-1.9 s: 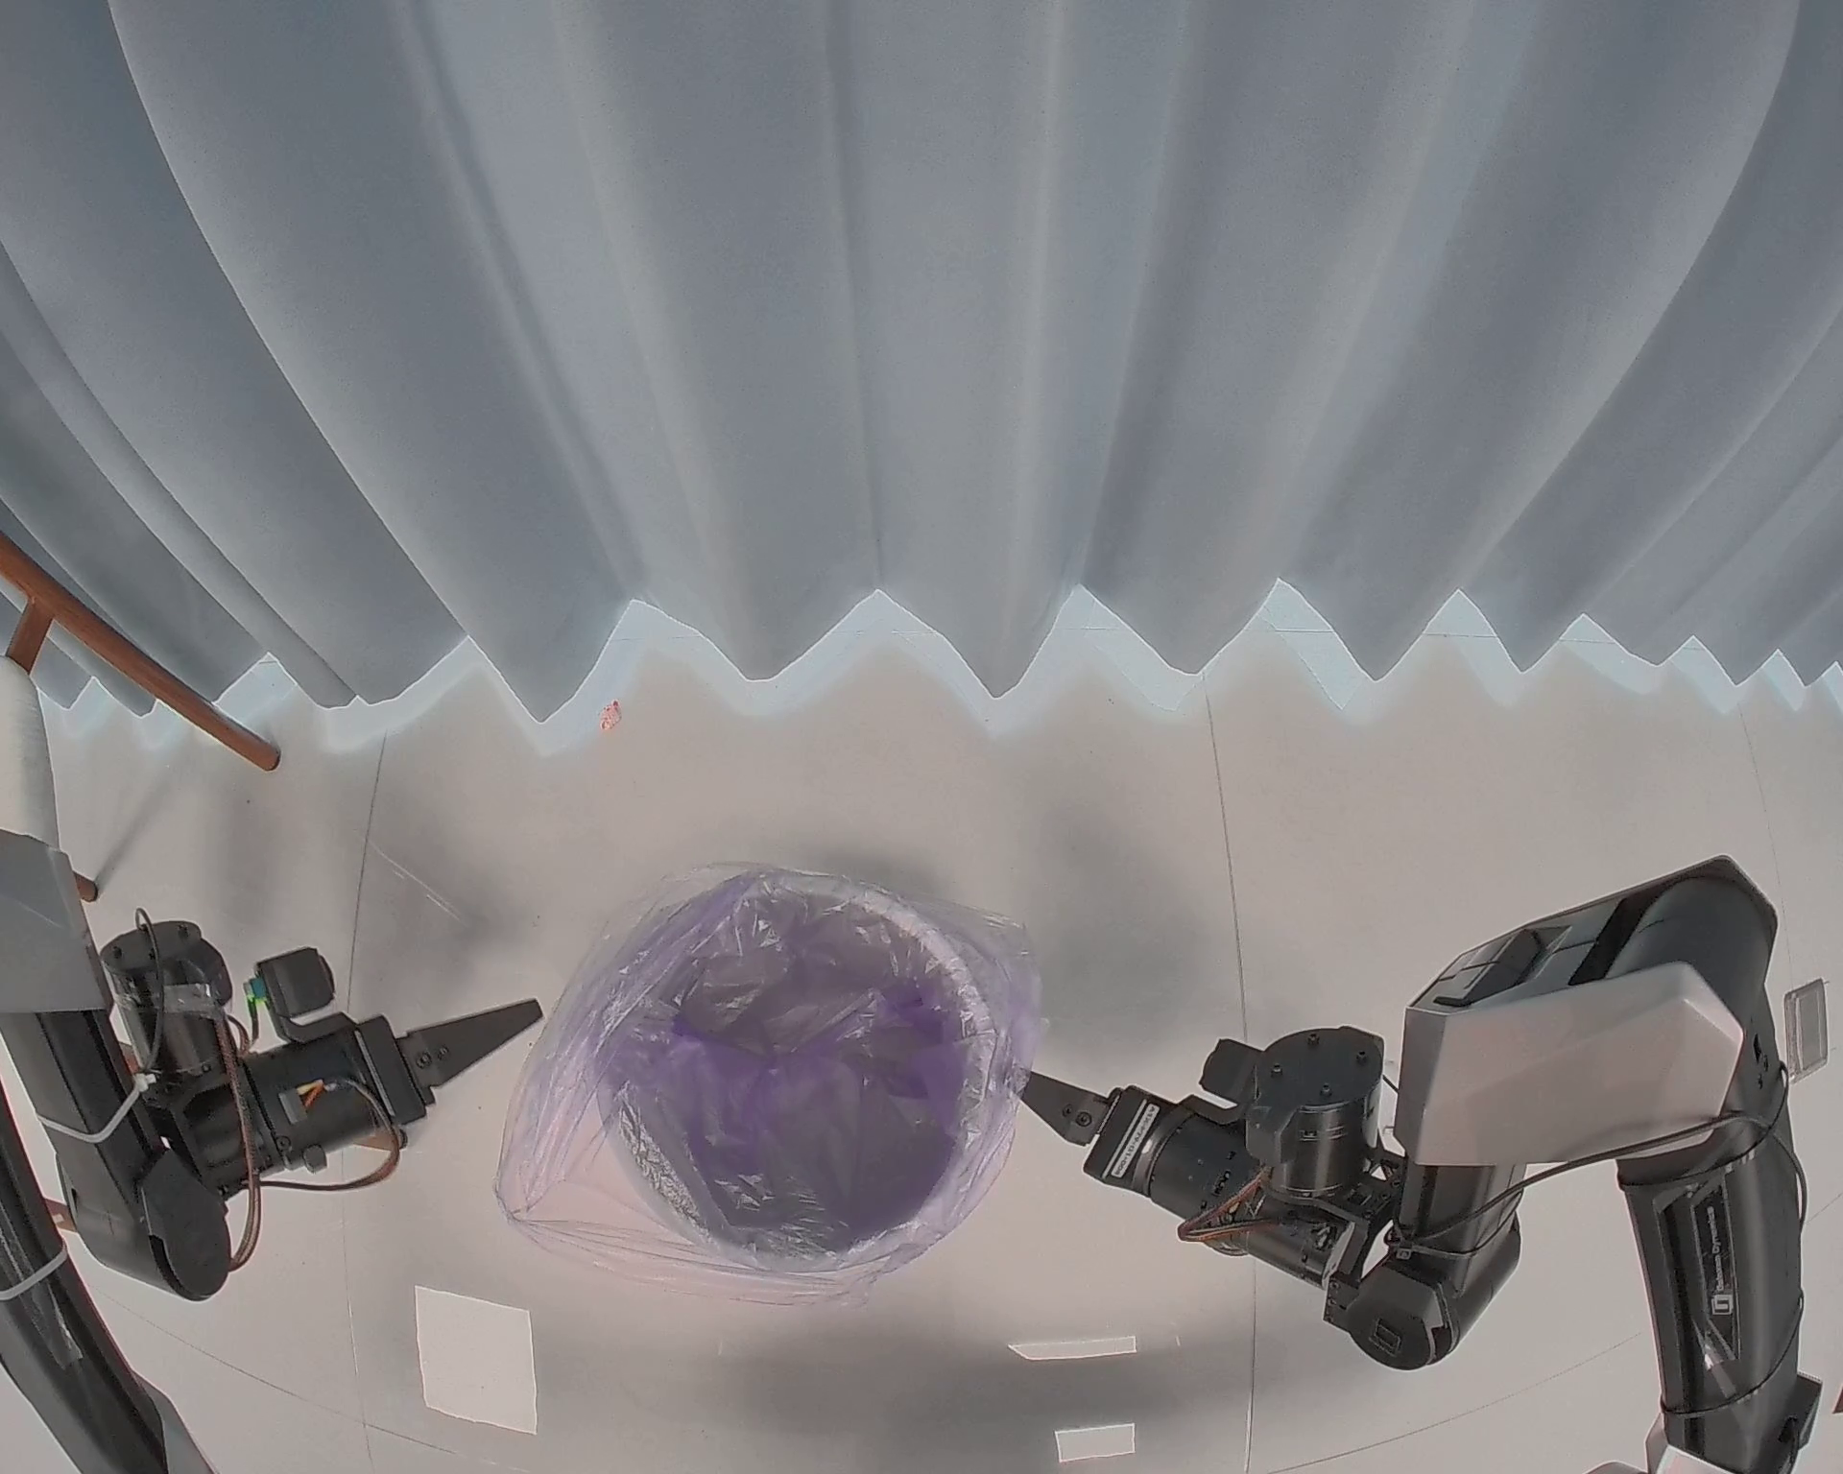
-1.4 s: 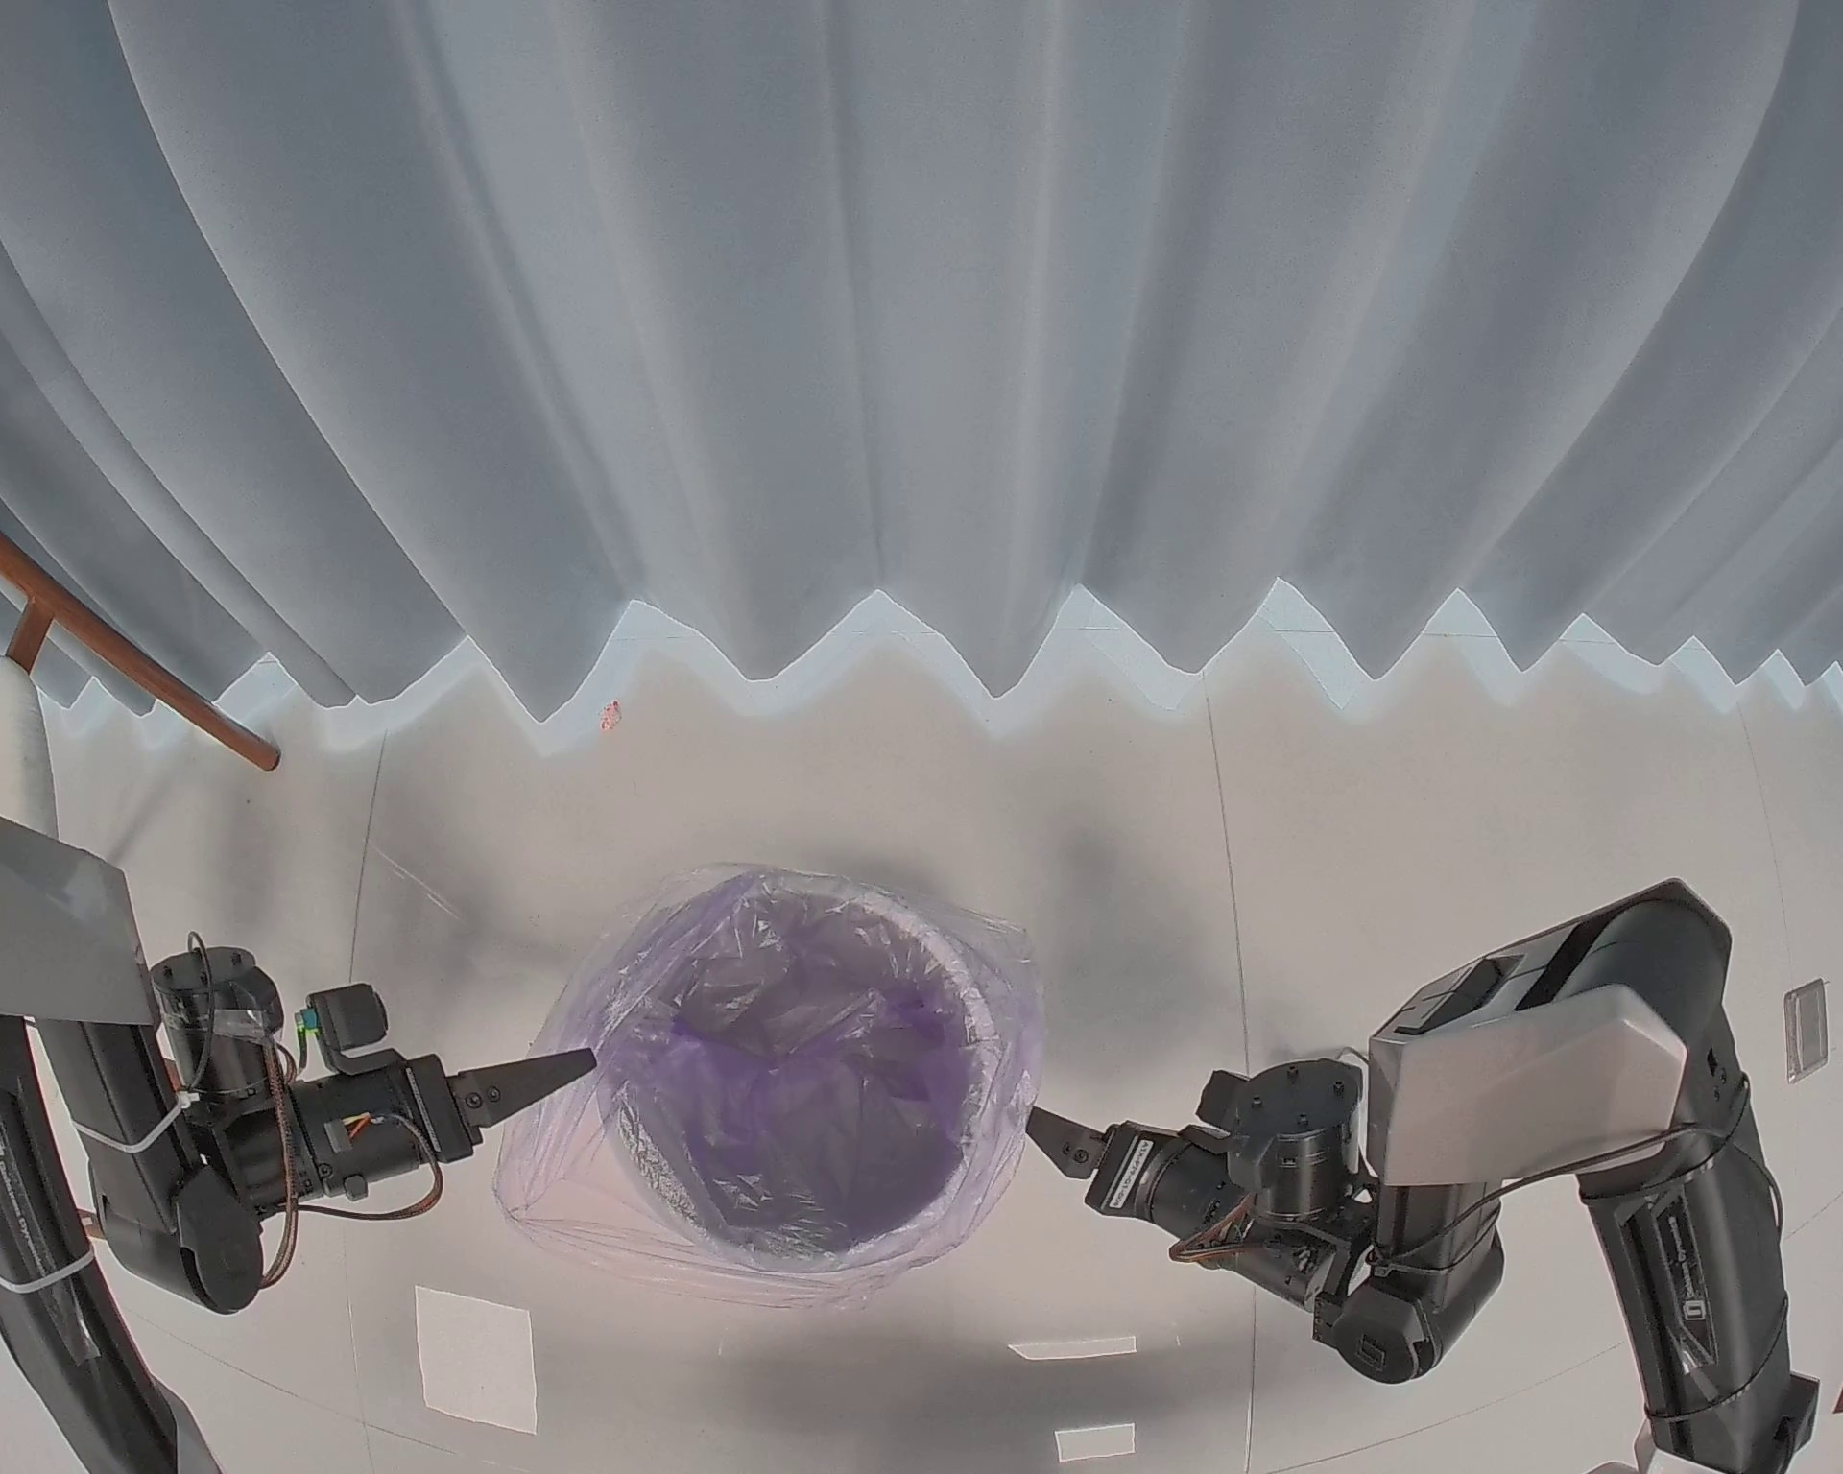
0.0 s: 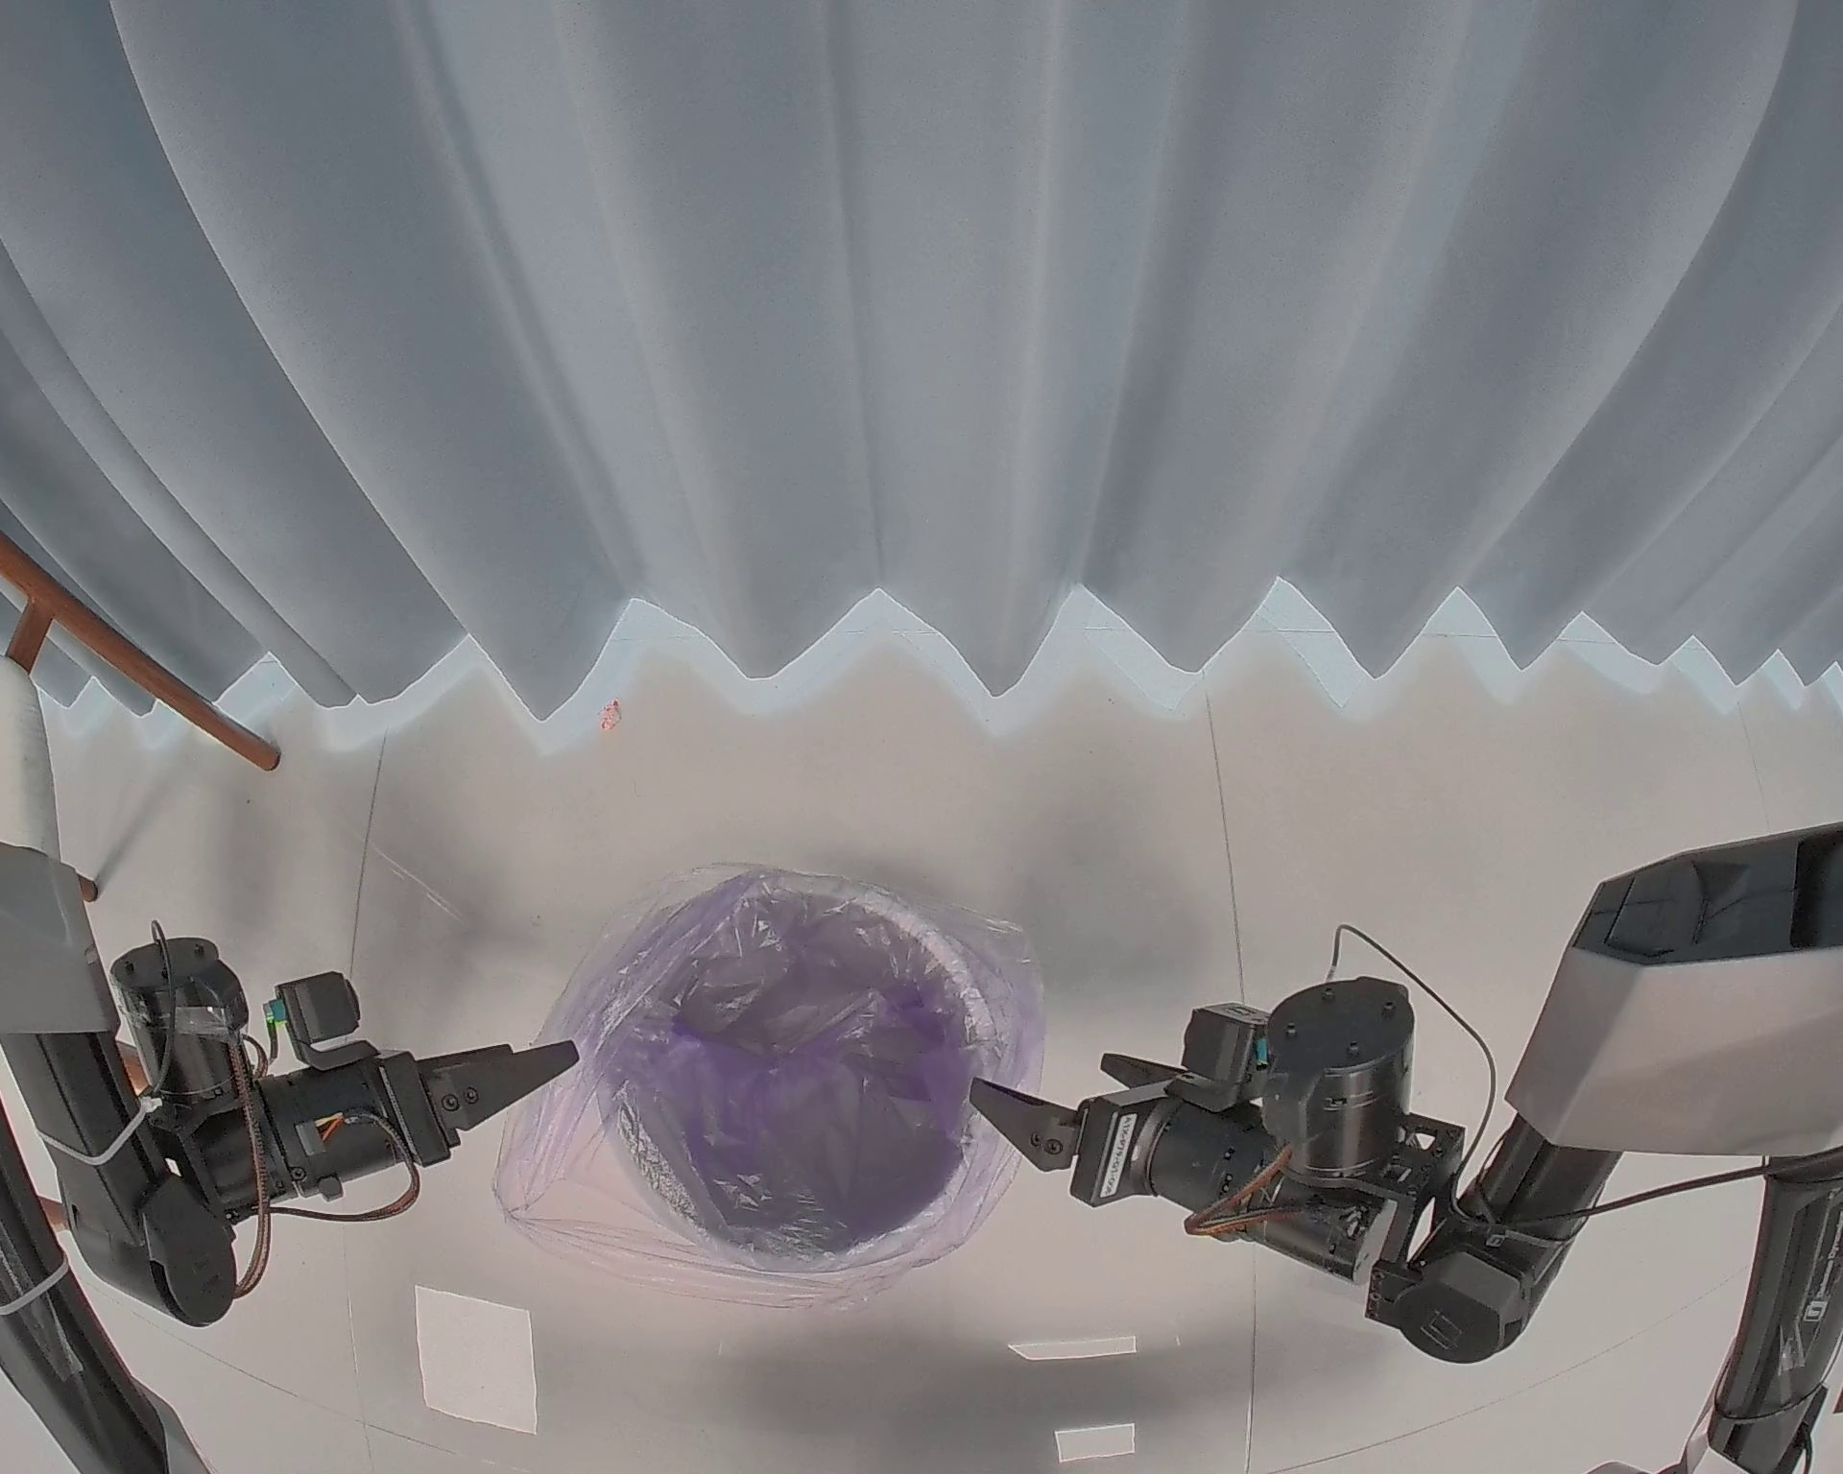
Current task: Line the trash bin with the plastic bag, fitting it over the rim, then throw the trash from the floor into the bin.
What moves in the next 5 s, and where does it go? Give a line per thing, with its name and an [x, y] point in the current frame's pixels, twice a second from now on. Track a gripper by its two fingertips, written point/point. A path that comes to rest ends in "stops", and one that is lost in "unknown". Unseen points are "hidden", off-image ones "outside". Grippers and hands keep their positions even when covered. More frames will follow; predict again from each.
robot's left gripper: [507, 1052]/[566, 1053] [512, 1065]/[573, 1071] [513, 1067]/[574, 1073] [514, 1070]/[575, 1076] [516, 1077]/[577, 1082] [493, 1010]/[559, 1011] [584, 901]/[675, 945] [579, 832]/[684, 921] [614, 875]/[682, 941] [629, 895]/[634, 899] [619, 899]/[624, 899]
robot's right gripper: [985, 1090]/[1112, 1069] [972, 1079]/[1063, 1054] [1042, 1076]/[1049, 1074] [1062, 1139]/[1069, 1138] [1010, 1131]/[1090, 1136] [1060, 1120]/[1136, 1157] [1088, 1118]/[1160, 1158] stops

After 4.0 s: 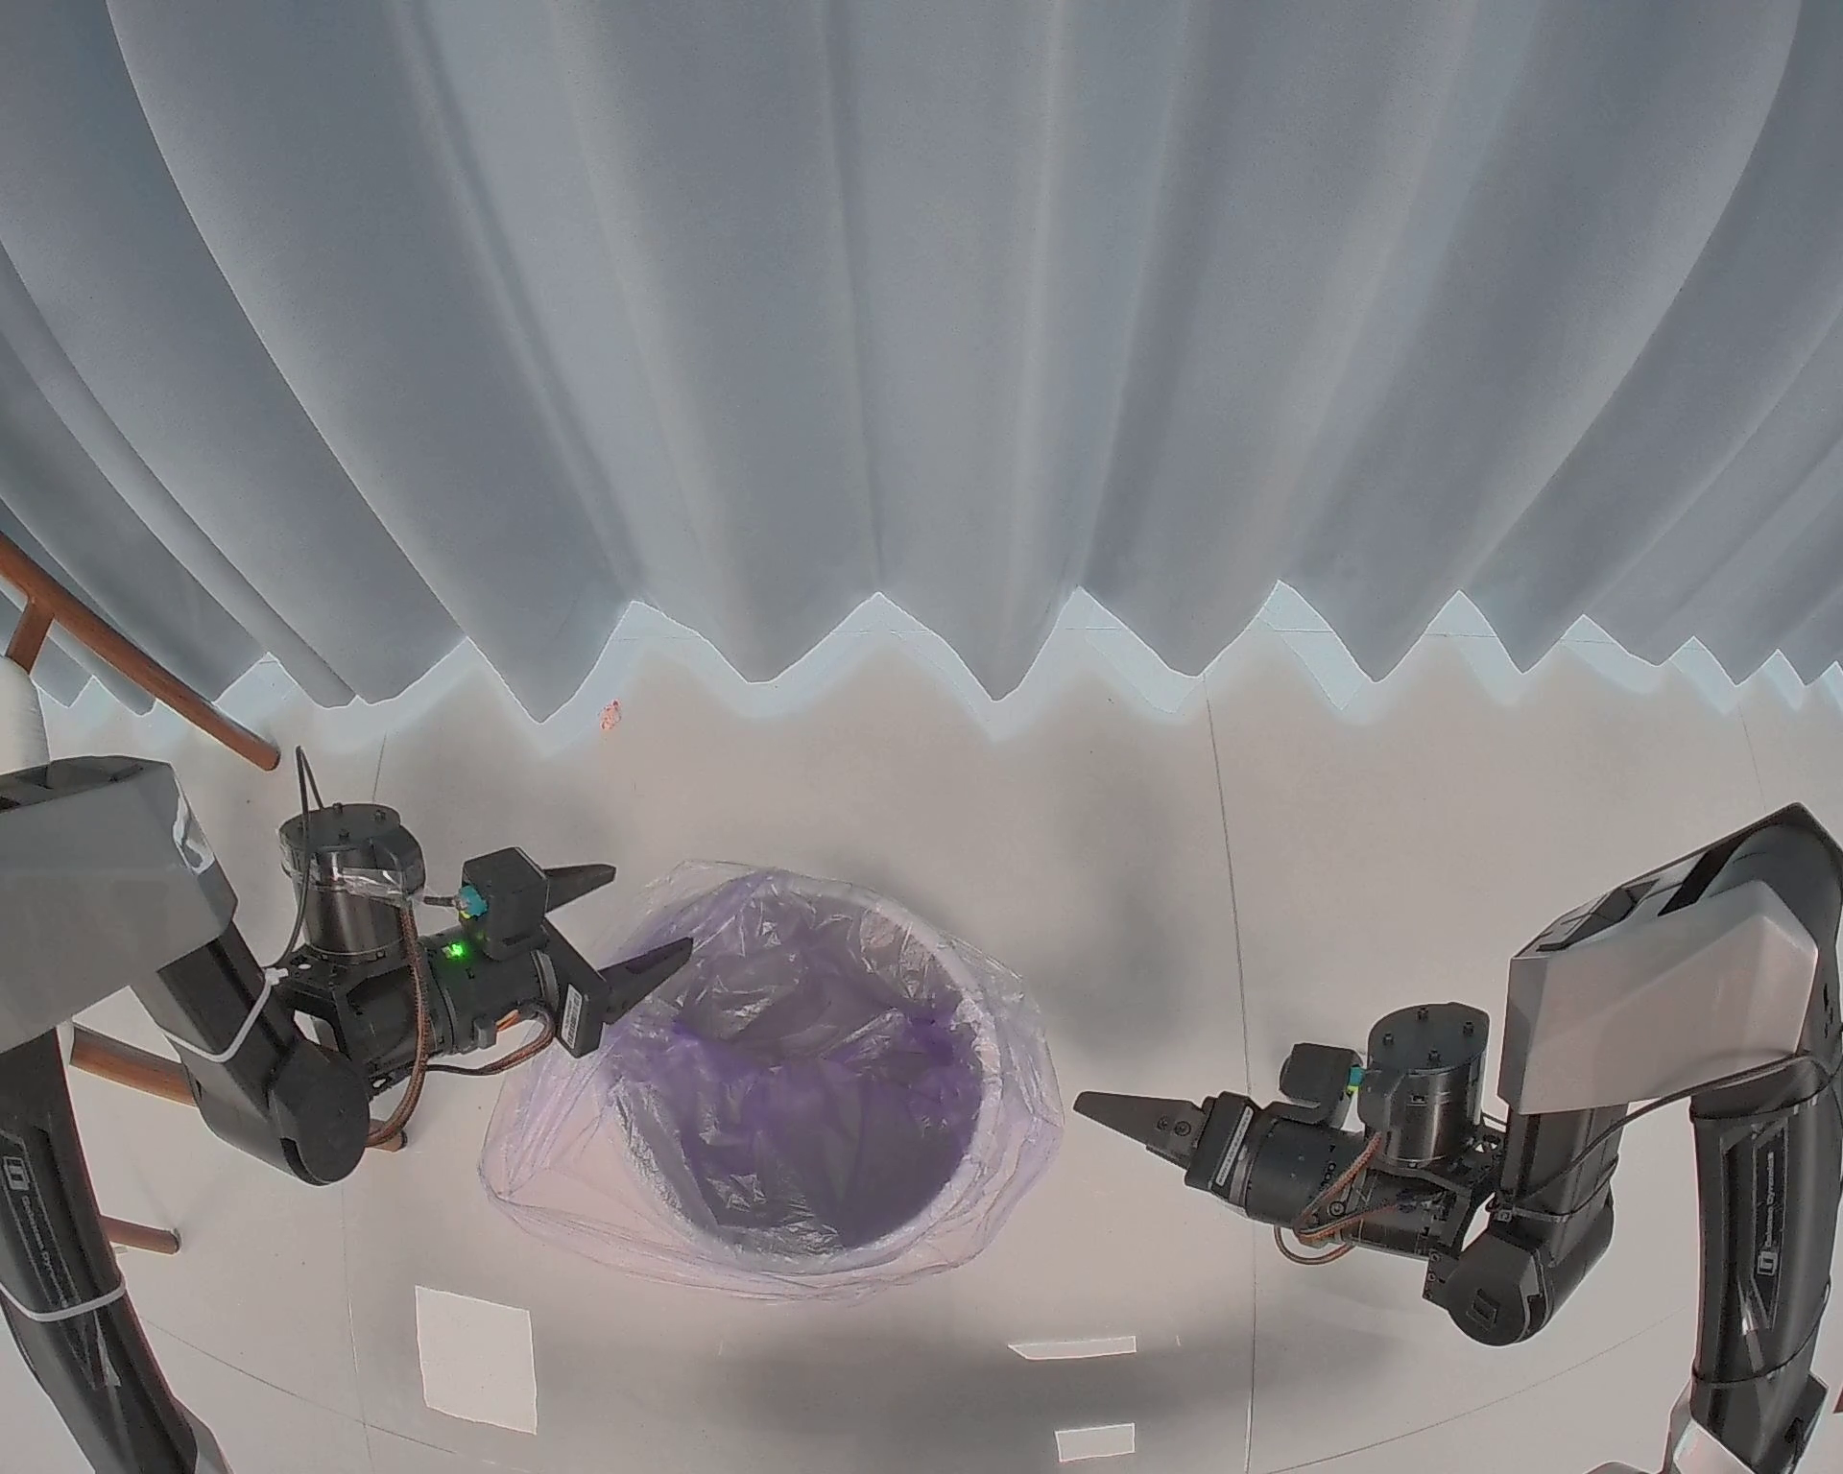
purple plastic bag: [778, 1080] [778, 1081] [778, 1082] [779, 1083] [781, 1084] [783, 1085] [783, 1068] [786, 956] [786, 945] stops
robot's left gripper: [614, 875]/[682, 941] [629, 895]/[634, 899] [619, 899]/[624, 899] [615, 916]/[617, 913] [610, 965]/[612, 961] [574, 990]/[604, 913] [450, 1034]/[461, 942] [506, 1095]/[535, 1027] [564, 1163]/[614, 1127] [577, 1109]/[607, 1075] [589, 1069]/[591, 1067]

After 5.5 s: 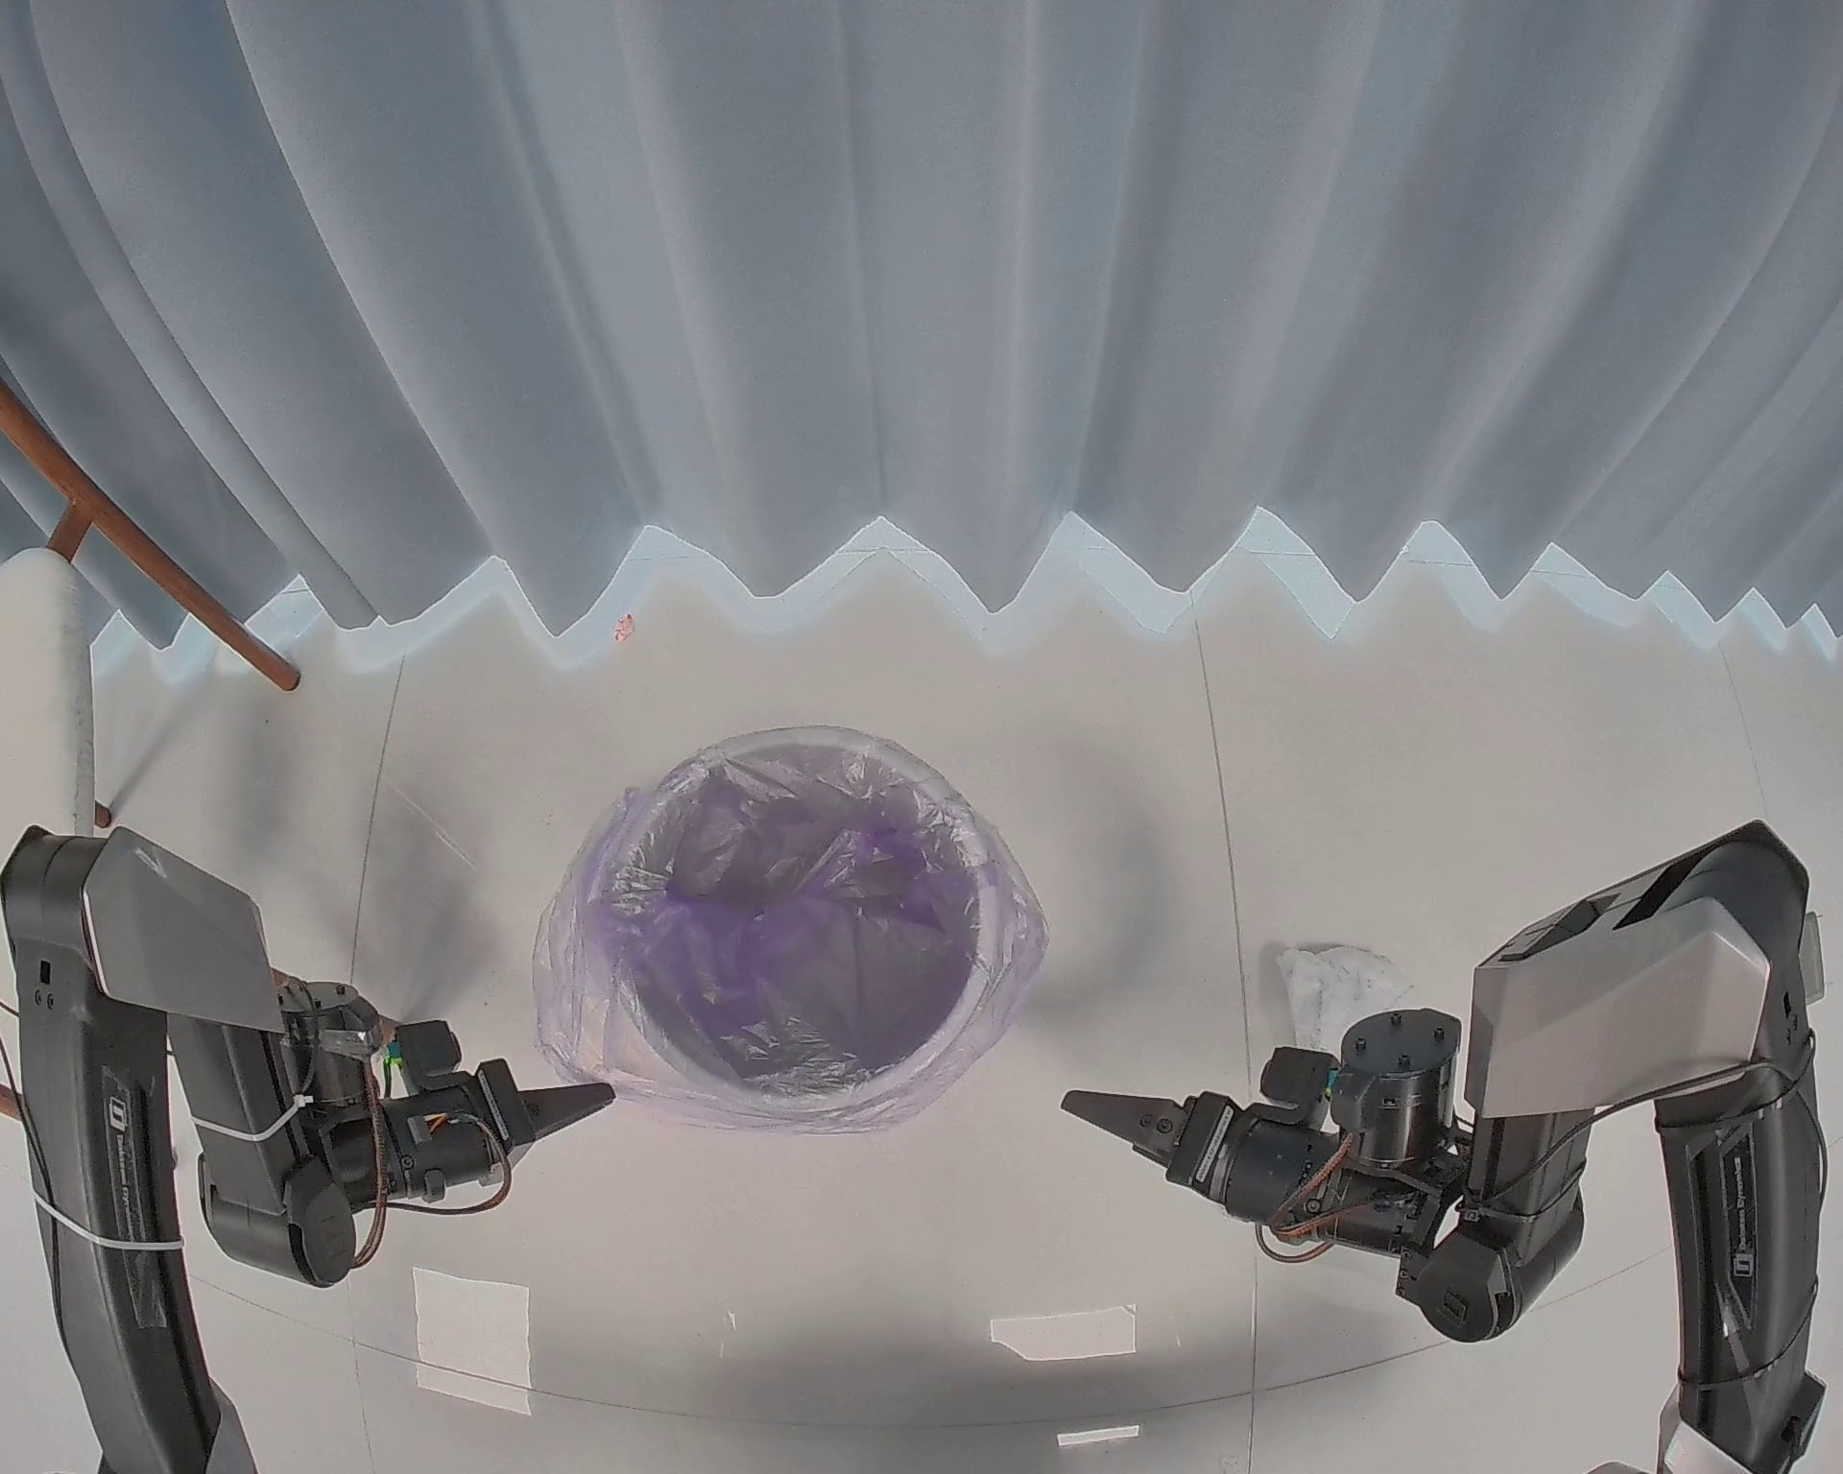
purple plastic bag: [792, 933] [799, 933] [802, 935] [806, 936] [801, 938] [784, 938] [768, 937] [752, 936] [684, 944] stops
crumpled white trash: [1339, 1002] [1339, 1002] [1339, 1002] [1339, 1002] [1339, 1002] hidden hidden hidden [1250, 1022] stops
robot's left gripper: [604, 1095]/[607, 1092] [632, 1093]/[635, 1090] [650, 1090]/[654, 1088] [640, 1111]/[668, 1100] [583, 1121]/[665, 1078] [454, 921]/[525, 889] [291, 607]/[354, 599] [198, 567]/[243, 558] [193, 576]/[239, 567] [177, 574]/[223, 563] [171, 572]/[217, 562]
robot's right gripper: [1074, 1109]/[1144, 1151] [1074, 1109]/[1145, 1152] [1074, 1110]/[1145, 1152] [1073, 1113]/[1144, 1155] [1074, 1113]/[1145, 1155] [1079, 1093]/[1149, 1140] [1081, 1013]/[1187, 1047] [1103, 950]/[1225, 967] [1173, 934]/[1287, 959] [1165, 1007]/[1276, 1017] [1172, 1015]/[1281, 1030]

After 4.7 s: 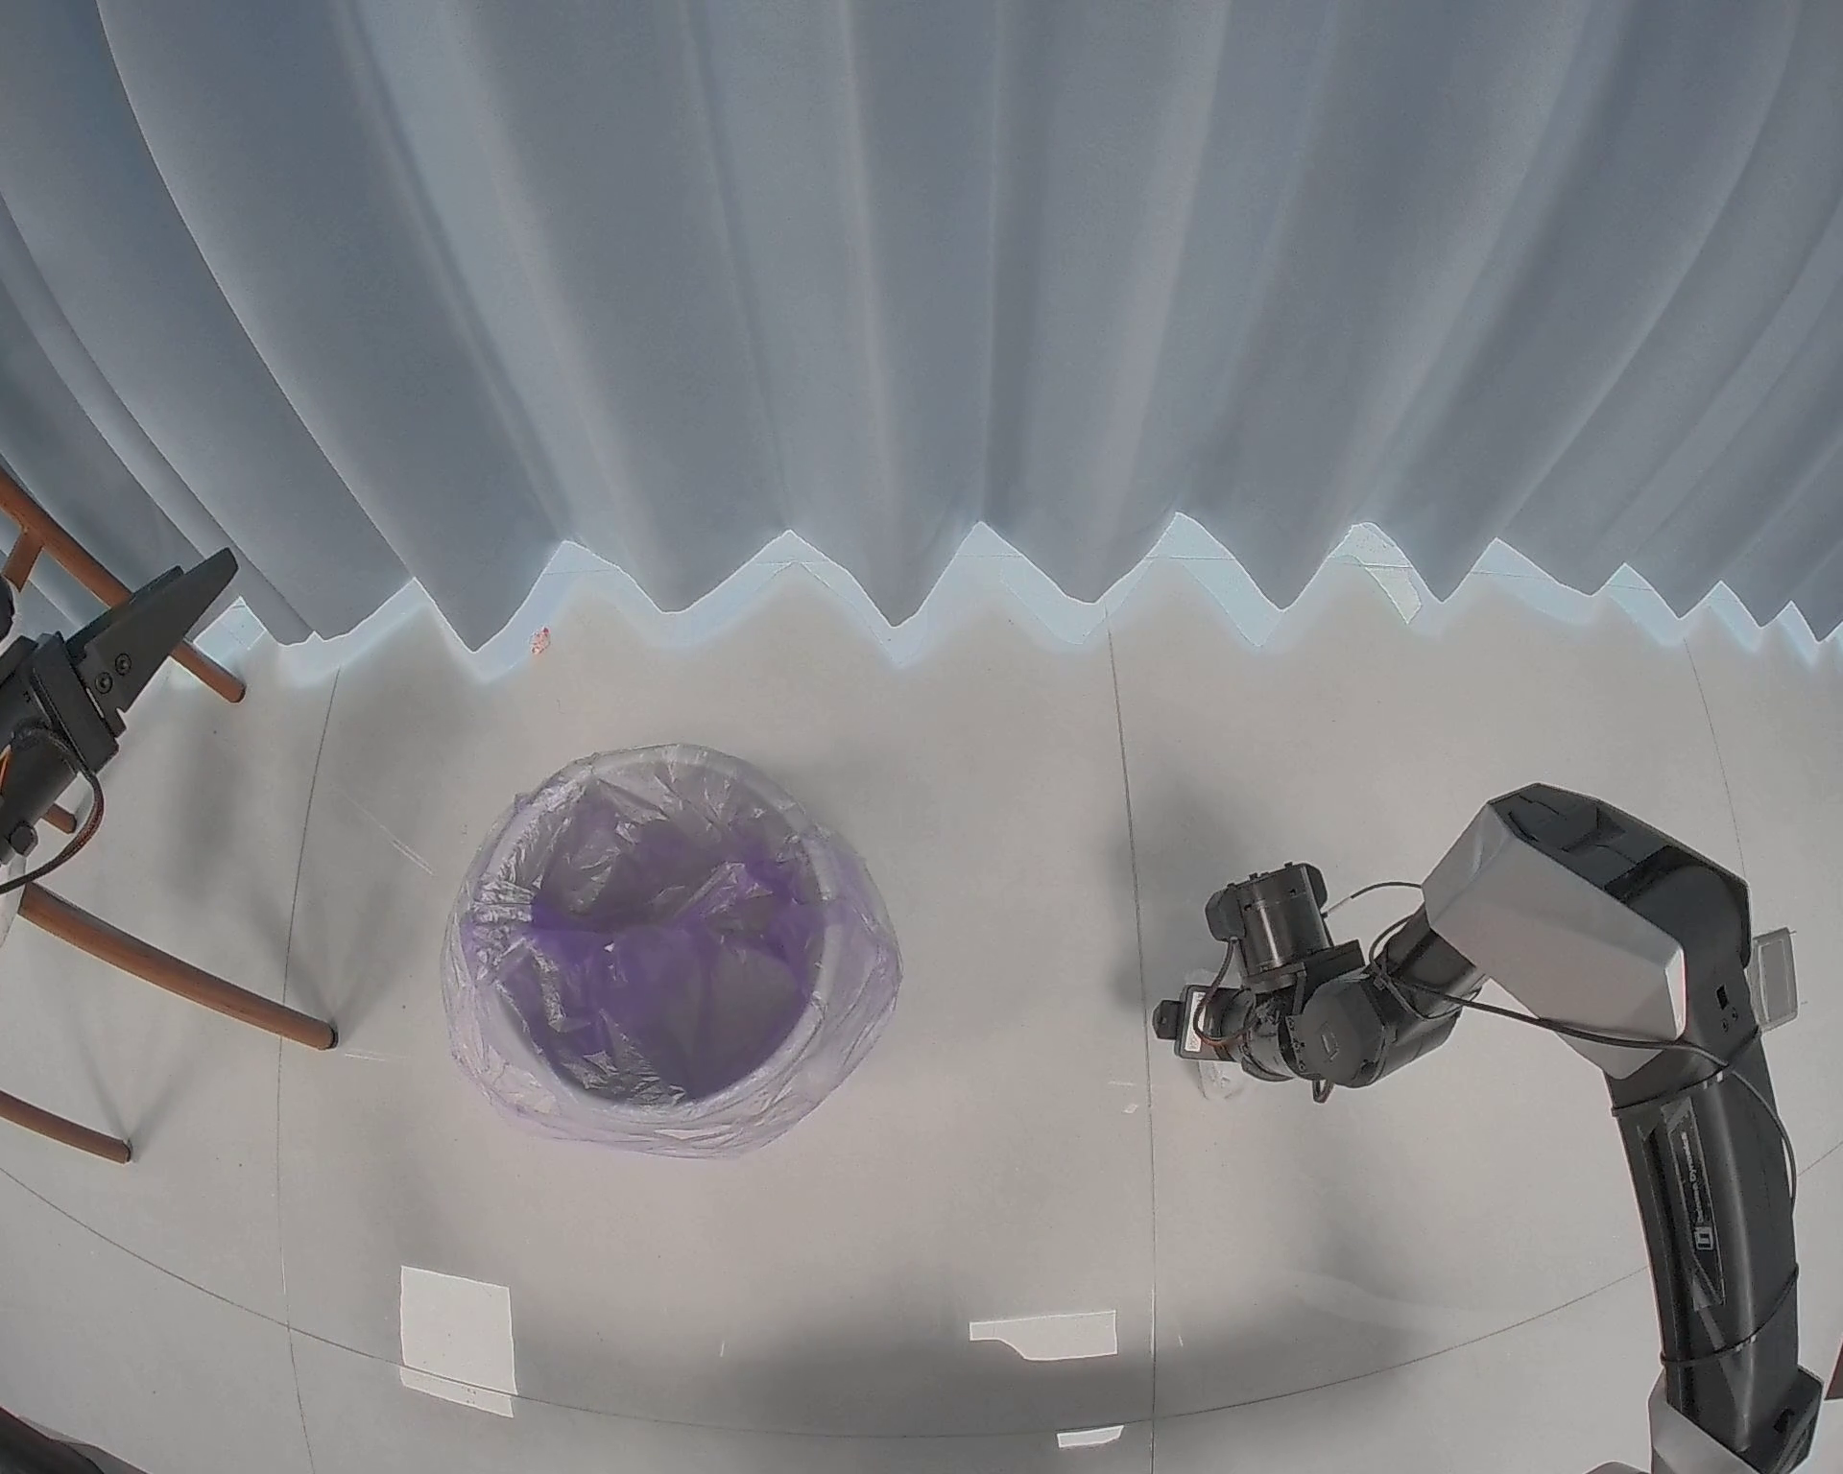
purple plastic bag: [671, 950] [671, 950] [671, 950] [701, 952] [813, 954] [908, 960] [939, 970] stops
crumpled white trash: [1241, 1031] [1244, 1033] [1228, 1024] [1104, 909] [1014, 867] [961, 902] [988, 924] [962, 944] stops
robot's left gripper: [173, 573]/[220, 562] [170, 571]/[216, 561] [169, 575]/[215, 566] [172, 590]/[210, 571] [199, 609]/[227, 587] [223, 607]/[241, 597] [219, 610]/[231, 608] [217, 611]/[228, 611] [194, 615]/[186, 641] [35, 932]/outside [90, 1150]/[186, 1391]
robot's right gripper: [1165, 1020]/[1276, 1028] [1185, 1015]/[1288, 1029] [1232, 1016]/[1246, 1020] [1107, 861]/[1120, 872] [1034, 798]/[1047, 806] [953, 884]/[970, 883] [971, 908]/[1021, 905] [924, 877]/[1049, 870] [1143, 702]/[1291, 707] [1681, 657]/[1771, 688] outside

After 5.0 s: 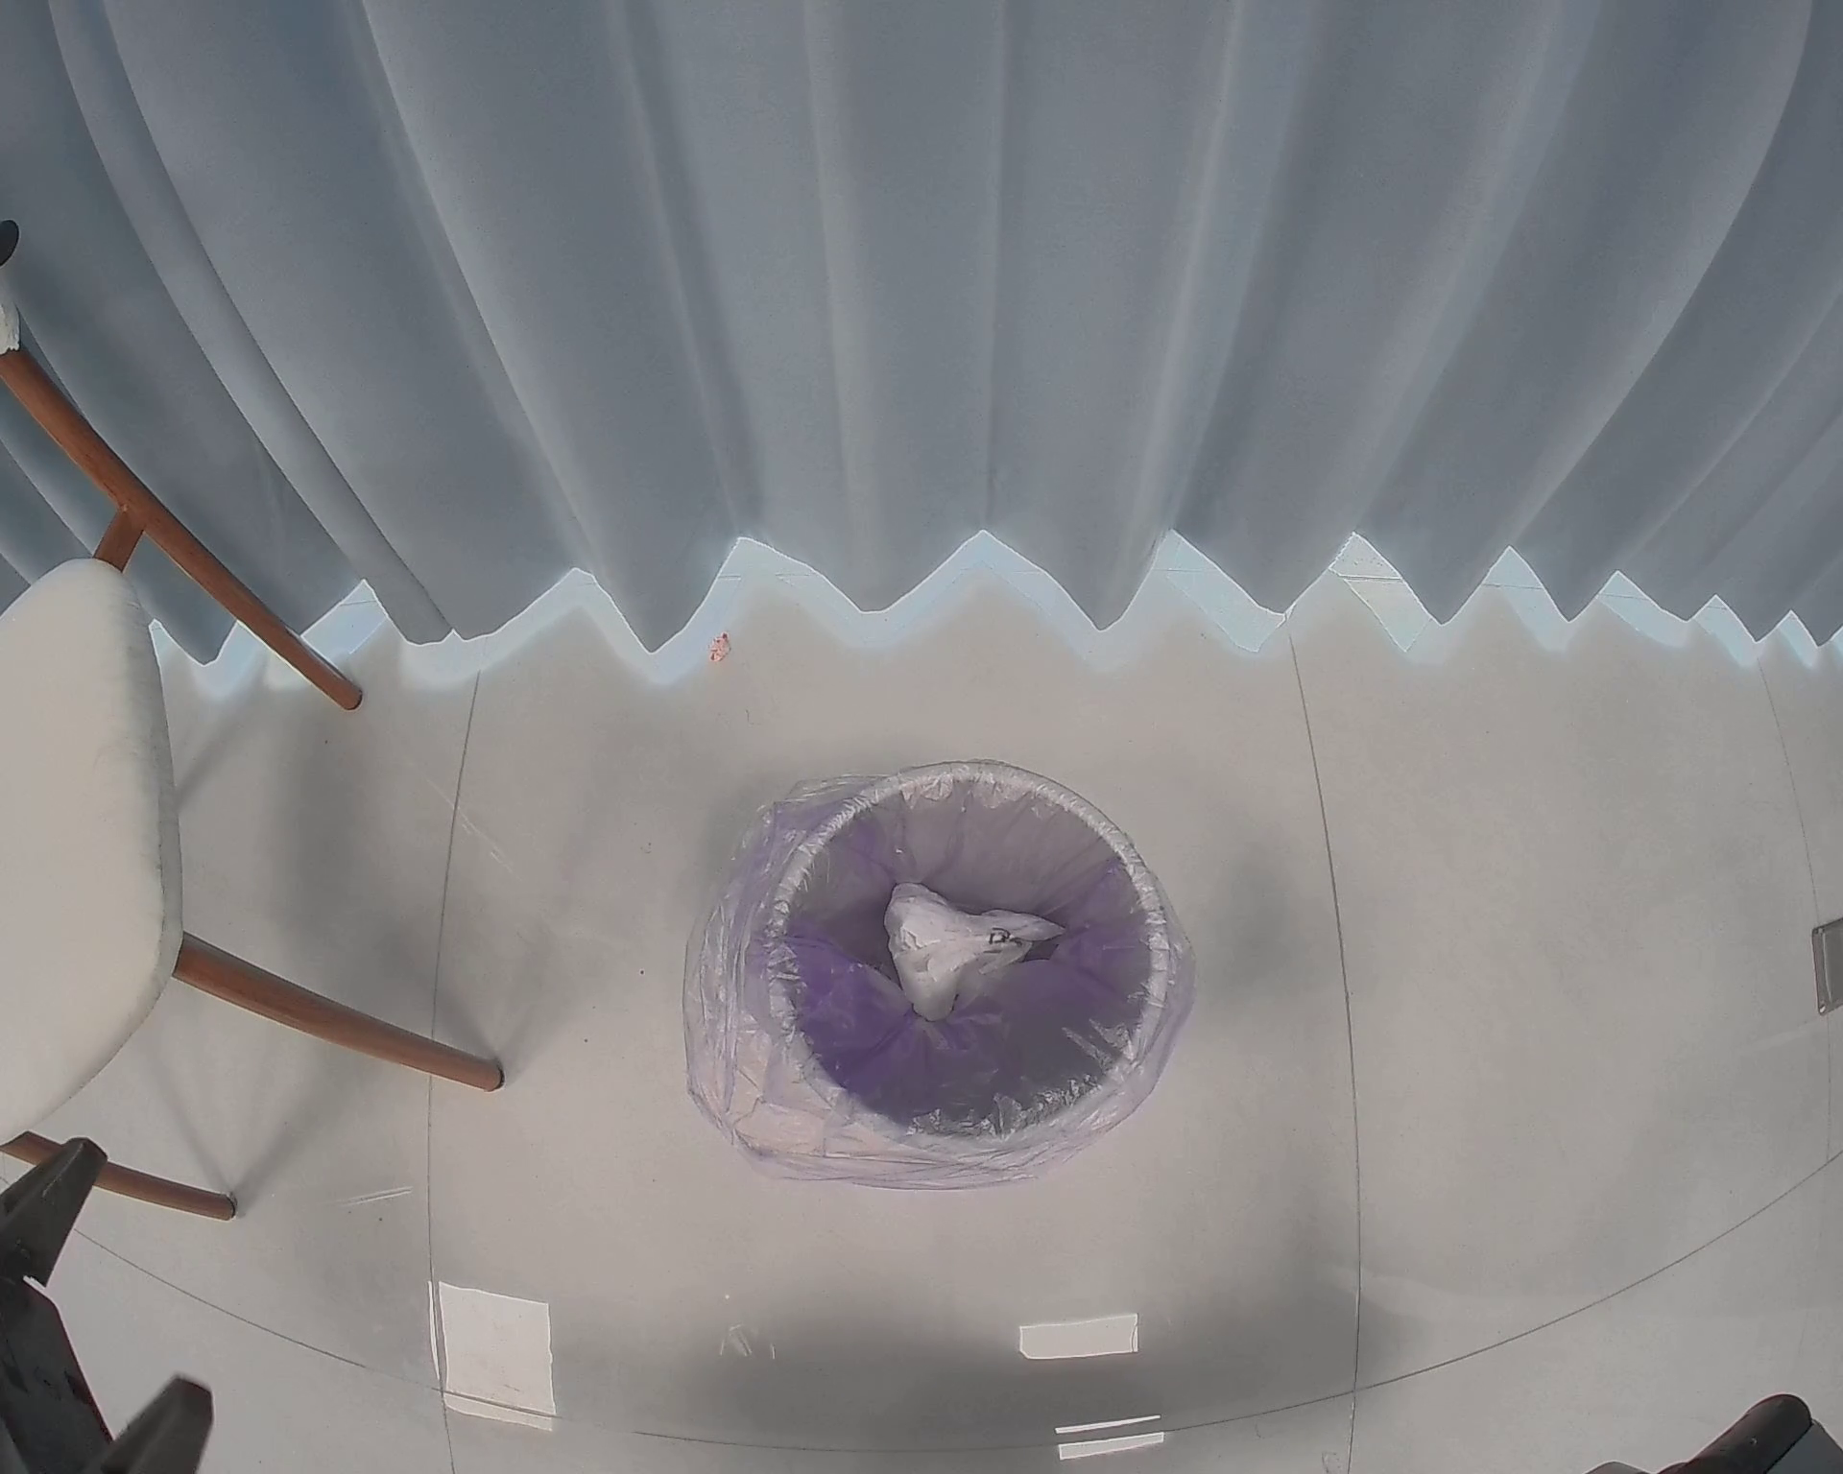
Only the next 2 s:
robot's left gripper: [90, 1150]/[186, 1391] [5, 1207]/[114, 1210] [101, 1241]/[233, 1303] [92, 1241]/[222, 1306] [88, 1240]/[218, 1307]
robot's right gripper: outside [1774, 1160]/outside [1689, 1259]/[1794, 1179] [1668, 1293]/[1779, 1176] [1684, 1301]/[1786, 1182]

